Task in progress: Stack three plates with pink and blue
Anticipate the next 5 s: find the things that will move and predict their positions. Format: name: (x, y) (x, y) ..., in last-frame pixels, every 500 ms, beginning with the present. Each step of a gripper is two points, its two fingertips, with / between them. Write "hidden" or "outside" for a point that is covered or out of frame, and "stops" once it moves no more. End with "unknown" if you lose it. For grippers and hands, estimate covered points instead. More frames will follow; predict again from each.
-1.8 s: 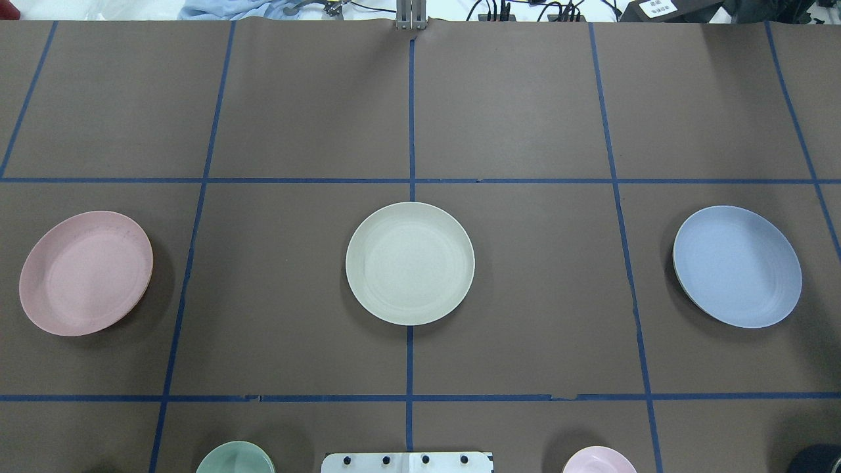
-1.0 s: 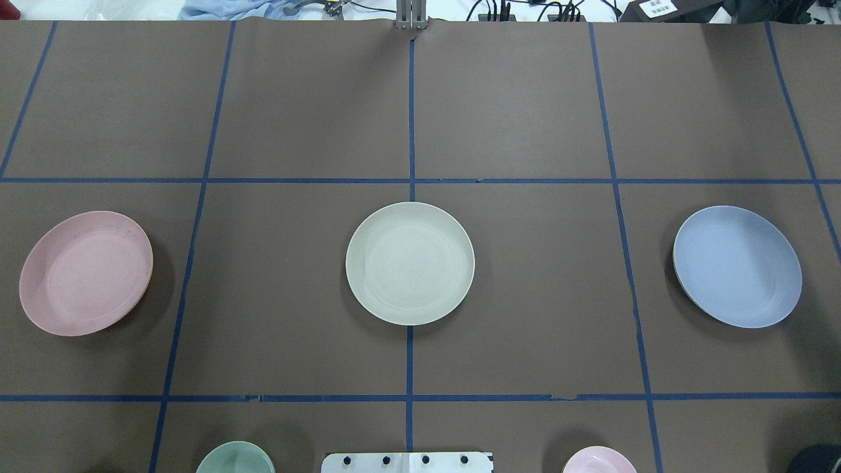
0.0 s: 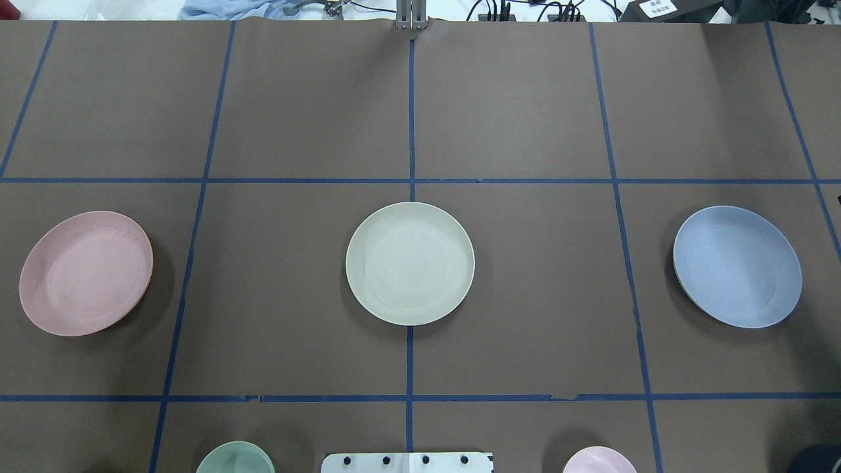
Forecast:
pink plate: (85, 273) (85, 273) (85, 273) (85, 273) (85, 273) (120, 252) (162, 227) (213, 214) (284, 229) (355, 244) (411, 257)
robot's left gripper: outside outside outside/(19, 253) (1, 268)/(39, 279) (19, 273)/(42, 279) (41, 267)/(44, 268) (65, 251)/(67, 252) (157, 193)/(159, 193) (284, 235)/(286, 234) (326, 246)/(328, 245) (345, 260)/(347, 260)

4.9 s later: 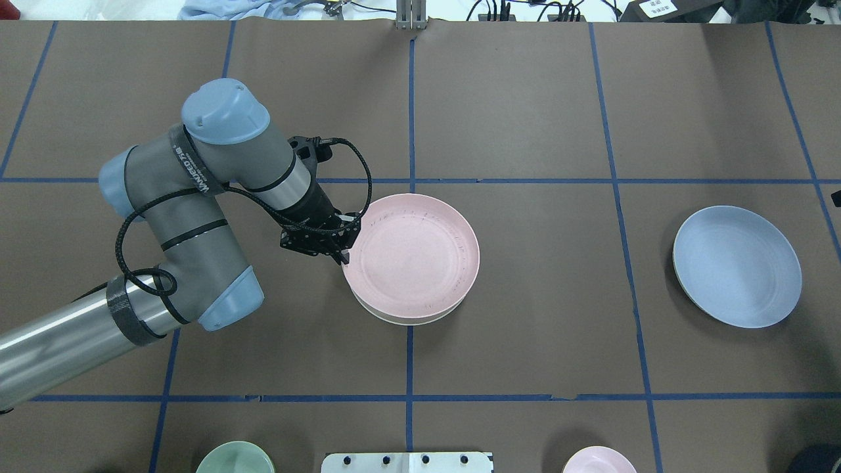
blue plate: (737, 267) (737, 267) (737, 267) (737, 267) (737, 267) (737, 267) (737, 267) (737, 267) (724, 261) (658, 211) (524, 194)
robot's left gripper: (342, 257)/(345, 257) (349, 262)/(351, 262) (349, 262)/(352, 261) (343, 263)/(360, 260) (311, 232)/(331, 227) (267, 206)/(285, 201) (263, 205)/(281, 201) (262, 205)/(280, 201) (262, 205)/(280, 201) (260, 203)/(278, 199) (216, 205)/(233, 203)
robot's right gripper: (834, 202)/outside (834, 202)/outside (834, 201)/outside (833, 202)/outside (809, 216)/outside (783, 228)/(827, 229) (761, 242)/(799, 243) (761, 252)/(785, 253) (770, 255)/(773, 255) (721, 216)/(723, 216) (584, 191)/(586, 192)

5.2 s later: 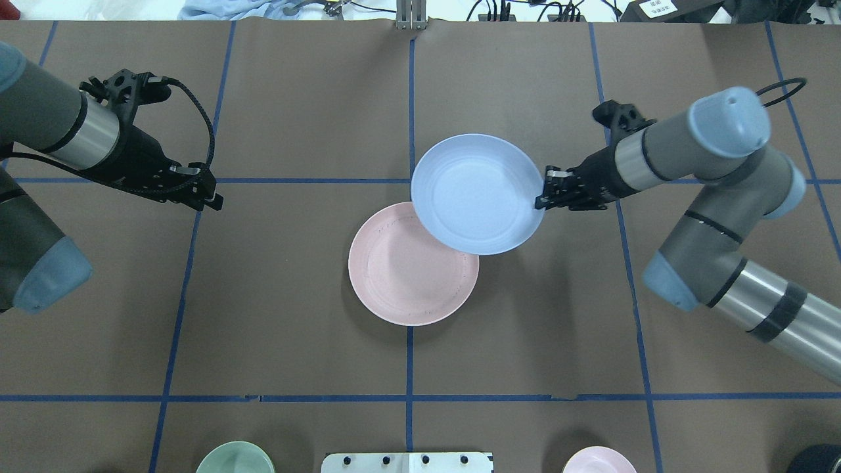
blue plate: (478, 194) (414, 231) (402, 255) (406, 255) (408, 258) stops
robot's left gripper: (205, 204)/(222, 203) (191, 200)/(208, 199) (189, 198)/(205, 198) (188, 198)/(205, 198) (188, 198)/(205, 198) (188, 199)/(205, 198) (187, 197)/(204, 196) (120, 174)/(137, 177) outside/(7, 142) outside outside
robot's right gripper: (537, 204)/(538, 205) (466, 246)/(468, 247) (462, 269)/(464, 269) (465, 265)/(468, 266) (468, 268)/(471, 268) (466, 268)/(472, 270) (460, 246)/(502, 261) (543, 204)/(587, 223) (703, 193)/(748, 200) (830, 195)/outside outside

